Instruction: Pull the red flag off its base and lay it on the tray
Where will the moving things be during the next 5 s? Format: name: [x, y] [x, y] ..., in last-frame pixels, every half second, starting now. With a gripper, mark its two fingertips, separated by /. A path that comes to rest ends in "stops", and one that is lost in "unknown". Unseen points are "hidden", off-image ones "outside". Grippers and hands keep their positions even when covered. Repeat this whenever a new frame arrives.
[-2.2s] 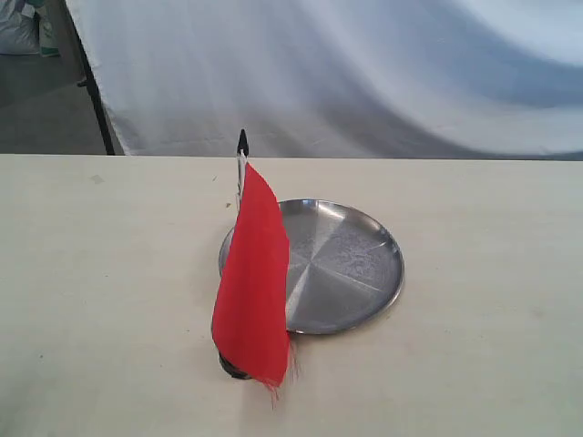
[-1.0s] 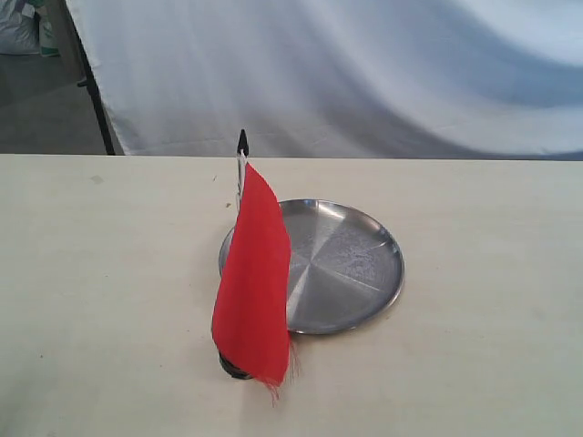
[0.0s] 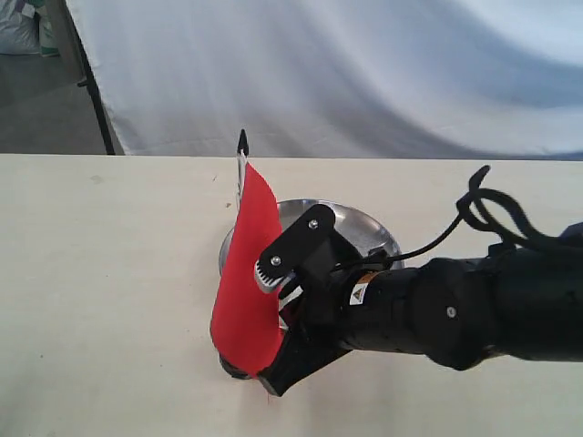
red flag on black pole: [249, 268] [214, 256] [205, 224] [213, 178] [243, 148] [331, 186] [277, 229] [259, 239] stops
robot's right gripper: [286, 314]/[287, 312] [224, 327]/[278, 284] [224, 313]/[227, 310] [215, 287]/[218, 284] [263, 195]/[266, 195] [306, 260]/[309, 260] [271, 276]/[279, 277] [254, 258]/[296, 260] [296, 192]/[297, 192] [408, 317]/[408, 316] [459, 362]/[459, 362]

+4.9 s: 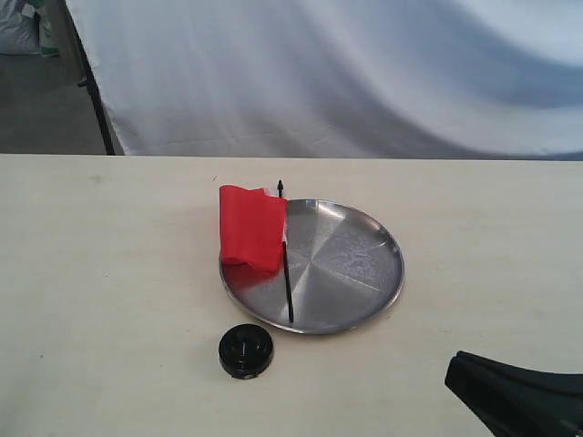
robot's right gripper: [456, 365]/[456, 364] [459, 362]/[459, 362] [447, 428]/[447, 427] [486, 433]/[486, 433] [577, 355]/[578, 355] outside outside outside outside stops

